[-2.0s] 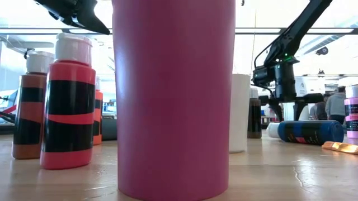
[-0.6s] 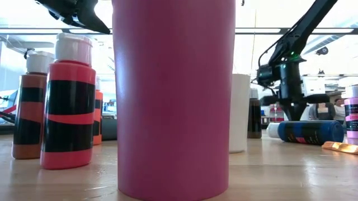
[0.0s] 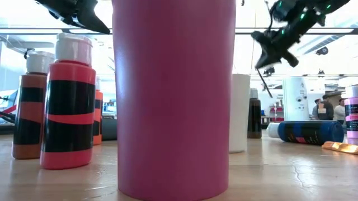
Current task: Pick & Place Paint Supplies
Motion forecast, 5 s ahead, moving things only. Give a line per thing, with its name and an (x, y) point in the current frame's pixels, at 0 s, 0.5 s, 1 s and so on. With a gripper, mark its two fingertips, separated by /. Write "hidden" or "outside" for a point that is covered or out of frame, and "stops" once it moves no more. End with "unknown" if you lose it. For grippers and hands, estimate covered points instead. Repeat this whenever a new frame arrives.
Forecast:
thin black paintbrush: (263, 82) (248, 57) (246, 45) (242, 7) hidden hidden hidden hidden hidden hidden hidden
pink tumbler: (174, 97) (174, 97) (174, 97) (174, 97) (174, 97) (174, 97) (174, 97) (174, 97) (174, 97) (178, 97) (195, 94)
robot's left gripper: (103, 30)/(108, 31) (102, 28)/(108, 30) (103, 29)/(108, 30) (103, 28)/(109, 29) (103, 34)/(109, 35) (103, 34)/(109, 35) (103, 35)/(109, 36) stops
robot's right gripper: (256, 69)/(256, 69) (242, 44)/(242, 44) (239, 26)/(239, 26) outside outside outside outside outside outside outside outside

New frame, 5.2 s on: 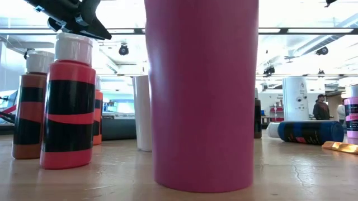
wide copper paintbrush: (342, 147) (342, 147) (342, 147) (342, 147) (342, 147) (342, 147) (342, 147) (342, 147) (343, 148) (343, 148) (338, 130)
robot's right gripper: outside outside outside (267, 2)/(267, 18) (311, 46)/(316, 55) (319, 66)/(332, 75) (302, 72)/(316, 81) (300, 87)/(316, 95) (318, 103)/(336, 112) (325, 129)/(345, 136) (327, 156)/(341, 157)

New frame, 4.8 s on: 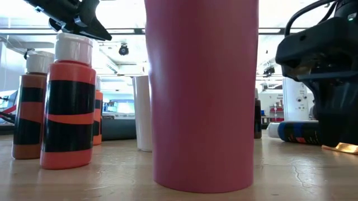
wide copper paintbrush: (343, 148) (331, 102) (319, 56) (311, 29) hidden hidden hidden hidden hidden hidden hidden
robot's right gripper: (325, 155)/(344, 157) (336, 157)/(340, 158) (347, 132)/(347, 132) outside outside outside outside outside outside outside outside

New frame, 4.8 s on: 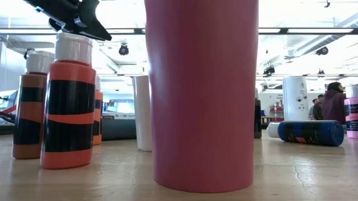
robot's left gripper: (105, 38)/(110, 38) (105, 38)/(110, 38) (105, 38)/(110, 38) (104, 38)/(110, 38) (104, 38)/(110, 38) (105, 38)/(110, 38) (105, 37)/(110, 38) (105, 37)/(110, 37) (106, 48)/(109, 46) (101, 57)/(103, 54) (67, 63)/(66, 60)
robot's right gripper: outside outside outside outside outside outside outside/(247, 0) (244, 9)/(248, 13) (239, 15)/(244, 18) (245, 25)/(250, 26) (250, 29)/(256, 31)

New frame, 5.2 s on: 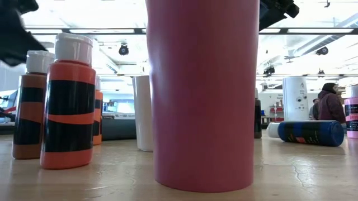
dark gray paint bottle: (104, 128) (104, 128) (104, 128) (104, 128) (104, 128) (104, 128) (104, 128) (106, 127) (107, 127) (107, 124) (104, 108)
robot's left gripper: (59, 63)/(56, 58) (50, 98)/(40, 90) (53, 113)/(41, 110) (62, 124)/(55, 127) (70, 124)/(66, 129) (78, 125)/(75, 131) (84, 126)/(82, 133) (87, 122)/(86, 128) (89, 123)/(89, 126) (88, 118)/(89, 121) (79, 86)/(76, 87)

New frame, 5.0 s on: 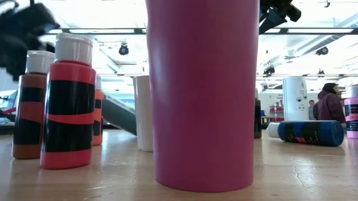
dark gray paint bottle: (104, 108) (84, 93) (87, 93) (93, 76) (111, 45) (143, 25) hidden hidden hidden hidden hidden
white container: (192, 113) (192, 113) (192, 113) (192, 113) (192, 113) (192, 113) (191, 113) (188, 113) (184, 114) stops
robot's left gripper: (79, 86)/(76, 87) (76, 52)/(71, 51) (78, 60)/(73, 60) (83, 45)/(77, 41) (106, 15)/(101, 9) outside (160, 22)/(154, 16) (164, 49)/(157, 45) (169, 54)/(157, 50) (142, 20)/(136, 14) (106, 47)/(114, 45)
robot's right gripper: (247, 32)/(257, 34) (247, 31)/(257, 34) (247, 31)/(256, 34) (244, 29)/(255, 33) (244, 29)/(254, 33) (244, 31)/(254, 35) (243, 31)/(255, 36) (244, 32)/(254, 36) (247, 39)/(256, 42) (247, 42)/(257, 45) (247, 42)/(257, 46)

